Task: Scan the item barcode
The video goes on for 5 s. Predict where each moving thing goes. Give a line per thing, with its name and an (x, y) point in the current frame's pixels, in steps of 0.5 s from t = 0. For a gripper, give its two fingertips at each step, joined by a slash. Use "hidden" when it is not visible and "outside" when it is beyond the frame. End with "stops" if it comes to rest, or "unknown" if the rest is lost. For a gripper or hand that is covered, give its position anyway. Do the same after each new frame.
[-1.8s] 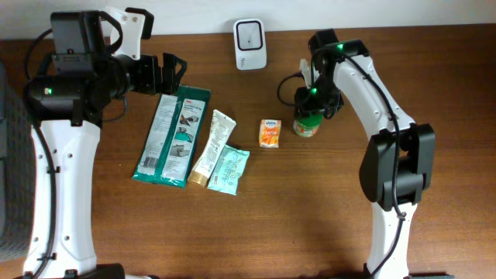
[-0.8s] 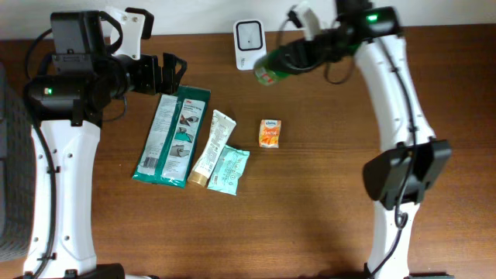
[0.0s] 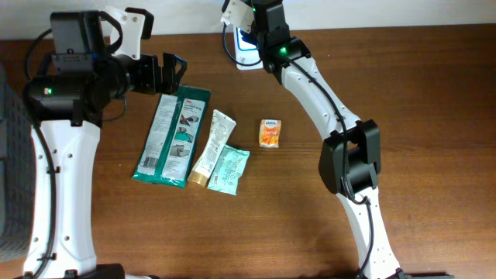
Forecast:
green-lidded jar: hidden (252, 11) hidden (355, 113) (361, 115) stops
small orange tissue pack: (270, 133) (270, 133) (270, 133) (270, 133) (270, 133) (269, 133) (269, 132) (274, 108) (281, 91) hidden hidden
robot's right gripper: (248, 16)/(255, 1) (250, 26)/(253, 10) (295, 65)/(306, 51) (354, 111)/(368, 109) (332, 76)/(358, 82) (268, 142)/(281, 145) (272, 138)/(273, 138) (275, 116)/(275, 116) (287, 97)/(287, 97) (289, 62)/(289, 62) (266, 16)/(266, 16)

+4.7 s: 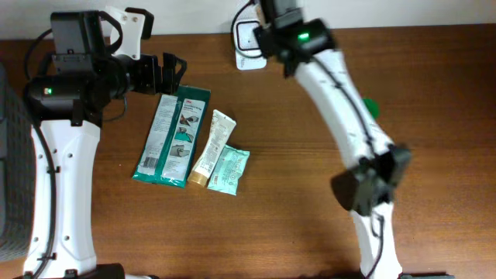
small orange tissue pack: hidden hidden (257, 23) (268, 26) (312, 93) (346, 146) (346, 146) (346, 146) (346, 146) hidden (346, 146)
mint wipes packet: (229, 170) (229, 170) (229, 170) (229, 170) (229, 170) (229, 170) (229, 170) (229, 172) (260, 125) (260, 131) (258, 136)
robot's right gripper: (274, 27)/(275, 27) (256, 31)/(256, 31) (259, 30)/(260, 29) (288, 59)/(288, 59) (338, 141)/(338, 141) (275, 118)/(298, 113) (222, 158)/(240, 149) (231, 162)/(231, 162) (274, 106)/(274, 106) (262, 124)/(269, 124) (272, 116)/(289, 115)

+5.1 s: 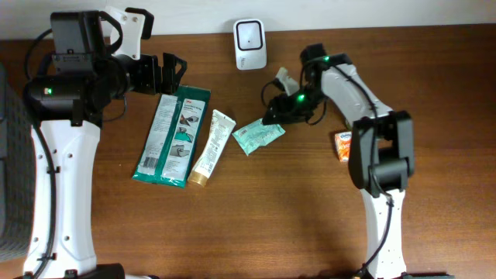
mint wipes packet: (258, 136) (249, 143) (253, 140) (262, 134) (270, 128) (273, 127) (274, 127) (274, 128) (274, 127) (278, 93) (264, 58)
robot's left gripper: (144, 58)/(185, 65) (144, 58)/(185, 65) (144, 58)/(185, 65) (146, 55)/(187, 63) (235, 81)/(235, 81) (257, 117)/(257, 117) (264, 122)/(264, 122) (265, 124)/(265, 124) (264, 123)/(268, 122) (154, 86)/(179, 74) (126, 97)/(162, 80)
robot's right gripper: (263, 123)/(278, 122) (249, 135)/(252, 136) (276, 107)/(277, 107) (284, 105)/(285, 105) (275, 122)/(289, 126) (290, 113)/(299, 115) (288, 113)/(296, 114) (277, 126)/(284, 127) (279, 123)/(279, 123) (293, 90)/(293, 90) (265, 38)/(265, 38)

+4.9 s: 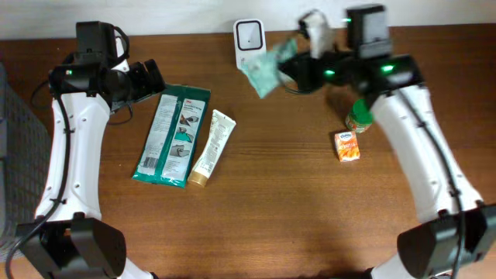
mint wipes packet: (268, 68) (247, 19) (251, 27) (251, 25) hidden hidden (330, 124) stops
white tube with gold cap: (212, 148) (212, 148) (212, 148) (212, 148) (212, 148) (212, 148) (212, 148) (213, 150) (215, 153) (217, 162) (216, 164)
robot's right gripper: (281, 63)/(281, 63) (250, 21)/(250, 20) (255, 27)/(255, 26) (255, 24)/(255, 23) (279, 25)/(279, 25) (341, 114)/(342, 114) (334, 118)/(363, 118) (203, 117)/(217, 112) (245, 132)/(257, 129) (244, 139)/(260, 128) (221, 177)/(231, 165)

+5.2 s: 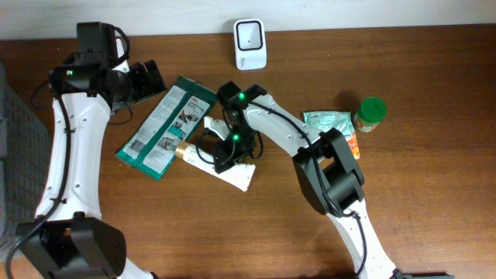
white tube with gold cap: (216, 164) (241, 135) (251, 137) (243, 143) (254, 107) (269, 61) (281, 29) (285, 57) (289, 85) (298, 113) (323, 139)
robot's right gripper: (217, 172)/(228, 165) (244, 140)/(244, 140) (248, 144)/(252, 144) (241, 152)/(241, 152) (272, 105)/(272, 105) (284, 39)/(284, 39) (284, 29)/(284, 29) (276, 45)/(276, 45) (276, 55)/(276, 55) (285, 126)/(285, 125) (326, 150)/(339, 150)

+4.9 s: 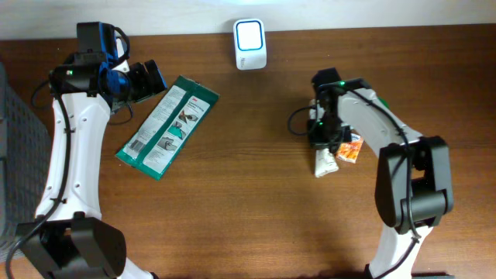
large green 3M gloves package: (167, 127) (167, 127) (168, 128) (169, 129) (174, 130) (188, 132) (189, 132) (190, 132) (191, 132) (196, 135) (205, 143)
robot's left gripper: (126, 98)/(162, 81) (126, 98)/(162, 81) (126, 98)/(162, 81) (126, 98)/(162, 81) (126, 98)/(162, 81) (126, 98)/(162, 81) (126, 98)/(162, 81) (129, 104)/(157, 87) (167, 153)/(167, 153) (170, 151)/(170, 151) (171, 154)/(171, 154)
robot's right gripper: (321, 148)/(322, 148) (245, 105)/(264, 103) (186, 103)/(188, 101) (181, 129)/(181, 128) (210, 135)/(210, 135) (183, 142)/(183, 142) (219, 153)/(222, 152) (192, 99)/(198, 94) (202, 91)/(206, 89) (224, 122)/(226, 121) (232, 134)/(242, 126)

